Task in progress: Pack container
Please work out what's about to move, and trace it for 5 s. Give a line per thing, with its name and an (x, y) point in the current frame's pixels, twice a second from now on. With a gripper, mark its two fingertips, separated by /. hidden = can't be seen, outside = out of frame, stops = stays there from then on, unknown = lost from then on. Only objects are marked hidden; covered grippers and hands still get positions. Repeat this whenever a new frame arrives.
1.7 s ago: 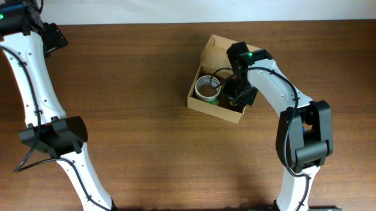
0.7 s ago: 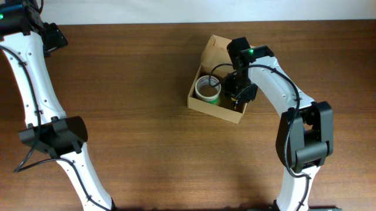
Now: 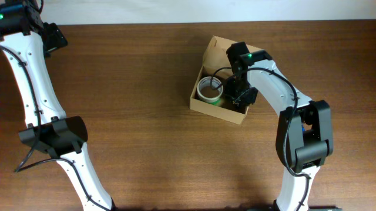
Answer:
robot's right gripper: (231, 100)/(240, 103) (230, 99)/(241, 103) (231, 80)/(243, 83) (267, 50)/(283, 51) (317, 95)/(341, 100) (292, 123)/(314, 122) (284, 130)/(305, 126) (282, 134)/(303, 129) (282, 129)/(303, 124) (275, 129)/(296, 125) (277, 123)/(292, 122)

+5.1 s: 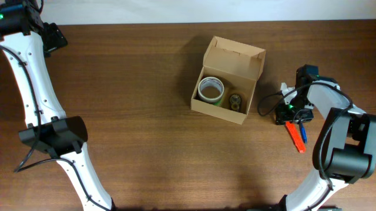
orange utility knife: (293, 132) (293, 133) (292, 132) (293, 129) (291, 126) (288, 83) (274, 60) (250, 62) (239, 73) (235, 90) (231, 96)
robot's right gripper: (277, 123)/(292, 122) (280, 128)/(296, 126) (285, 130)/(297, 129) (289, 123)/(295, 122) (289, 121)/(293, 121) (283, 77)/(287, 77) (263, 34)/(268, 33) (236, 47)/(240, 46) (234, 69)/(237, 69) (230, 83)/(233, 81) (223, 89)/(225, 87)

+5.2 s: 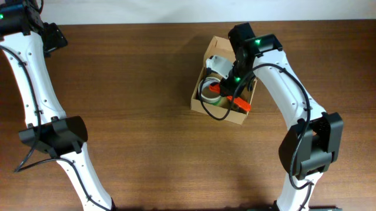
orange utility knife: (230, 98) (228, 106) (227, 106) (226, 103) (224, 101) (223, 104) (223, 105) hidden hidden hidden hidden
robot's right gripper: (223, 93)/(224, 91) (219, 105)/(221, 102) (218, 104)/(219, 102) (217, 99)/(218, 97) (217, 98)/(218, 95) (216, 101)/(217, 99) (215, 104)/(216, 102) (212, 107)/(216, 98) (210, 102)/(216, 91) (223, 76)/(234, 65) (314, 64)/(328, 63)

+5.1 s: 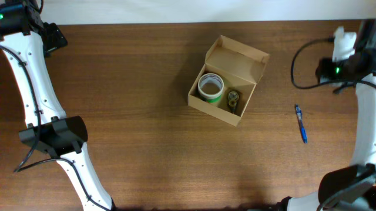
blue pen: (301, 124) (301, 124) (301, 124) (301, 123) (300, 113) (270, 83) (243, 76) (228, 96) (223, 97) (220, 98) (218, 103)
robot's right gripper: (315, 75)/(328, 76) (295, 110)/(310, 112) (292, 118)/(306, 118) (304, 123)/(305, 123) (299, 110)/(299, 110) (284, 59)/(285, 59) (236, 74)/(236, 73) (224, 101)/(225, 101) (219, 93)/(219, 92) (215, 102)/(215, 102) (214, 105)/(214, 105)

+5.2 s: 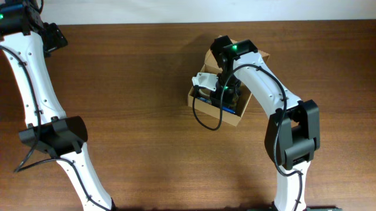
cardboard box with lid: (227, 80) (226, 81) (226, 85) (226, 85) (226, 85) (226, 85) (224, 84) (217, 77) stops
small correction tape dispenser: (233, 101) (232, 103) (229, 107) (229, 107) (229, 107) (229, 107) (229, 105) (227, 96) (226, 93) stops
white and green tape rolls: (210, 88) (210, 89) (208, 90) (208, 91) (208, 91) (208, 91) (207, 91) (203, 89) stops
robot's left gripper: (25, 61)/(57, 47) (25, 61)/(57, 47) (25, 61)/(57, 47) (25, 61)/(57, 47) (25, 61)/(57, 47) (35, 58)/(65, 43) (77, 55)/(84, 52) (104, 64)/(111, 62) (144, 51)/(149, 50) (176, 59)/(176, 59) (186, 61)/(186, 61)
robot's right gripper: (214, 105)/(214, 105) (214, 111)/(215, 110) (213, 114)/(216, 106) (213, 86)/(218, 76) (272, 42)/(272, 42) (295, 77)/(295, 77) (255, 79)/(255, 79) (243, 67)/(243, 67) (245, 67)/(245, 67) (251, 69)/(251, 69) (248, 66)/(248, 66)

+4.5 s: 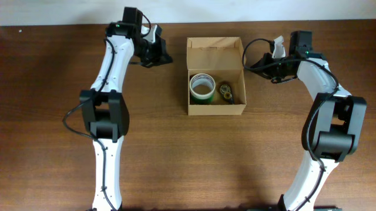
cardboard box with lid: (216, 76) (216, 76) (212, 71) (209, 68) (209, 68) (209, 70) (210, 75) (211, 80) (212, 85) stops
small correction tape dispenser: (226, 93) (226, 93) (224, 90) (222, 87) (220, 86) (220, 86) hidden hidden hidden hidden hidden
robot's left gripper: (176, 59)/(176, 59) (186, 61)/(186, 61) (188, 60)/(188, 60) (192, 51)/(192, 51) (197, 36)/(197, 36) (201, 30)/(201, 30) (214, 36)/(214, 36) (204, 57)/(204, 57) (204, 60)/(204, 60) (194, 65)/(194, 65) (191, 76)/(191, 76)
robot's right gripper: (251, 69)/(251, 69) (248, 66)/(248, 66) (239, 63)/(239, 63) (237, 54)/(237, 54) (237, 53)/(237, 53) (239, 40)/(239, 40) (240, 36)/(240, 36) (241, 36)/(241, 36) (235, 57)/(235, 57) (234, 78)/(234, 78) (245, 79)/(245, 79)

